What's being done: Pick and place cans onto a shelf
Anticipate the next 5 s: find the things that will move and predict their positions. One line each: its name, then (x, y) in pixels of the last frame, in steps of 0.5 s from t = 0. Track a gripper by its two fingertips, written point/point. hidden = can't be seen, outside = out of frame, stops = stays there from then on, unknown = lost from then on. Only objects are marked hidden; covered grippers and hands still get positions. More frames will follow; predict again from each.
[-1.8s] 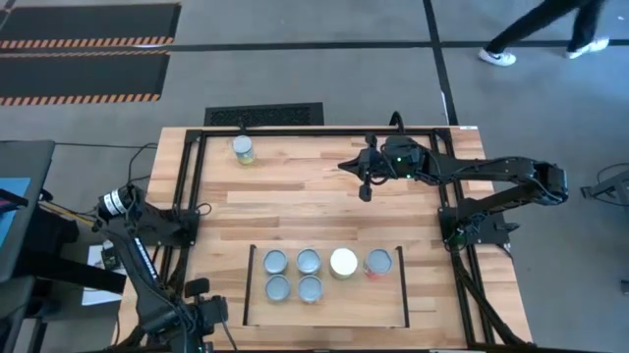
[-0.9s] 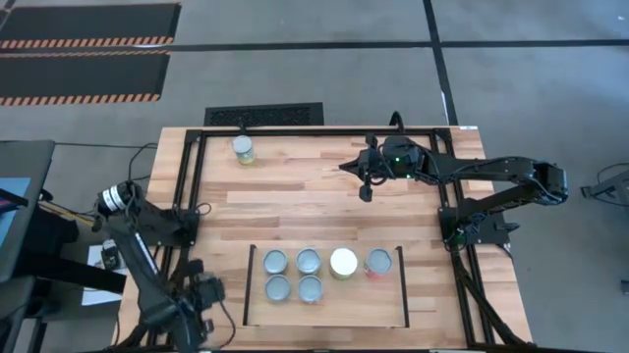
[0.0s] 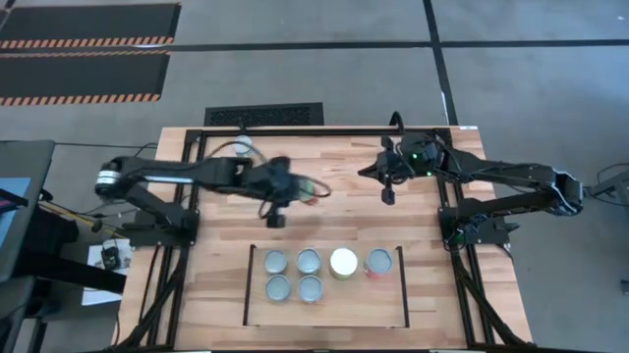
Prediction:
can with red and green label: (306, 191) (324, 208) (327, 207) (326, 204) (326, 204) (326, 204) (326, 204) (326, 202) (334, 194) (346, 187) (361, 211)
robot's left gripper: (298, 198)/(298, 198) (319, 211)/(319, 211) (324, 208)/(324, 209) (323, 206)/(322, 209) (325, 195)/(324, 198) (304, 186)/(304, 188) (283, 190)/(283, 192) stops
robot's right gripper: (357, 173)/(357, 173) (364, 187)/(364, 187) (363, 192)/(363, 192) (363, 192)/(363, 192) (362, 191)/(362, 191) (346, 192)/(346, 191) (333, 199)/(332, 192) (331, 210)/(329, 199) (333, 199)/(332, 196) (346, 192)/(346, 191) (366, 203)/(366, 201)

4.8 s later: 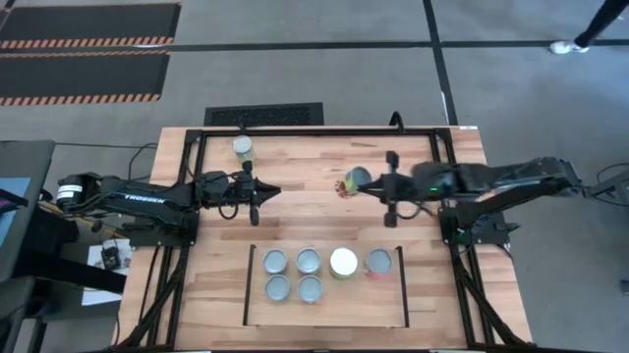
can with red and green label: (353, 182) (373, 253) (388, 289) (387, 297) (379, 294) (377, 291) stops
robot's left gripper: (281, 189)/(281, 191) (281, 189)/(281, 191) (281, 189)/(281, 191) (281, 189)/(281, 191) (281, 189)/(281, 191) (281, 189)/(281, 191) (281, 191)/(281, 192) (281, 190)/(281, 192) (277, 174)/(277, 175) (260, 154)/(260, 154) (248, 147)/(252, 153)
robot's right gripper: (357, 190)/(357, 189) (388, 253)/(387, 251) (402, 302)/(401, 301) (388, 310)/(388, 309) (378, 308)/(378, 307) (376, 305)/(376, 300) (379, 308)/(378, 298) (382, 314)/(378, 299) (380, 256)/(379, 255) (366, 215)/(366, 215) (361, 213)/(360, 213)

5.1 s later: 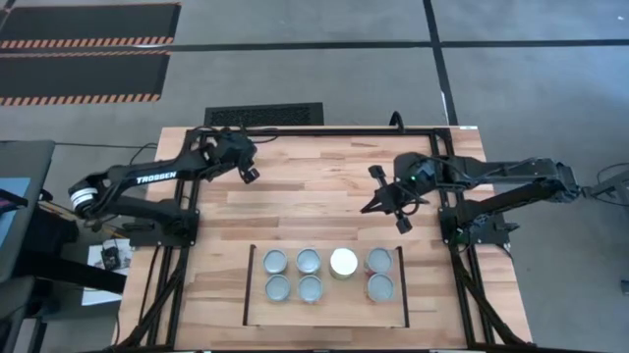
can with yellow and green label: hidden hidden hidden hidden (311, 192) (323, 203) (325, 206) (325, 206) (322, 205) (320, 200) (330, 193)
robot's left gripper: (249, 147)/(253, 154) (247, 147)/(249, 150) (261, 159)/(261, 159) (286, 181)/(286, 181) (308, 195)/(308, 195) (325, 207)/(325, 207) (326, 210)/(326, 211) (314, 198)/(314, 201) (286, 185)/(286, 185) (280, 184)/(280, 184) (279, 183)/(279, 183)
robot's right gripper: (361, 213)/(361, 213) (363, 213)/(362, 212) (363, 213)/(362, 212) (361, 212)/(361, 211) (357, 214)/(357, 213) (348, 213)/(348, 213) (343, 210)/(343, 209) (336, 205)/(334, 197) (331, 212)/(327, 200) (327, 205)/(325, 198) (332, 200)/(332, 200)

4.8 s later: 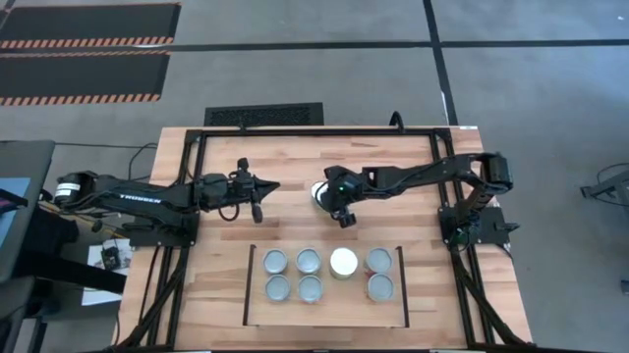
can with yellow and green label: (321, 196) (335, 198) (336, 214) (345, 269) (350, 302) (348, 295) (348, 294) (346, 290) stops
robot's right gripper: (327, 202)/(326, 201) (337, 192)/(337, 192) (354, 219)/(354, 219) (363, 277)/(363, 277) (362, 313)/(362, 313) (353, 306)/(353, 306) (353, 306)/(353, 306) (351, 304)/(351, 303) (349, 302)/(347, 296) (348, 308)/(345, 303) (346, 274)/(345, 273)

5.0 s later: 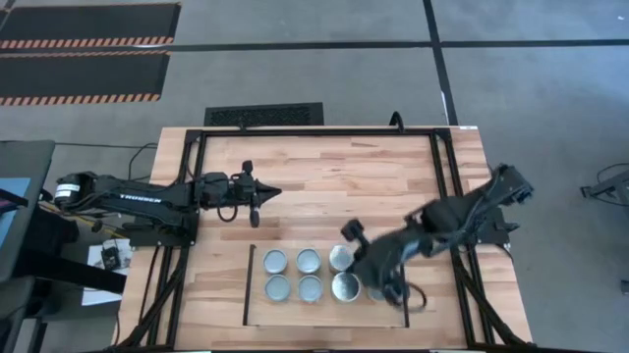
robot's left gripper: (281, 191)/(281, 191) (280, 182)/(281, 182) (277, 177)/(277, 177) (271, 178)/(271, 178) (261, 182)/(261, 182) (252, 184)/(252, 185) (248, 187)/(248, 188) (240, 179)/(240, 179) (244, 184)/(244, 184) stops
robot's right gripper: (346, 274)/(345, 273) (342, 216)/(341, 216) (354, 183)/(354, 183) (374, 177)/(374, 177) (388, 177)/(388, 177) (396, 178)/(396, 178) (394, 184)/(394, 184) (394, 184)/(394, 184) (390, 185)/(391, 184) stops

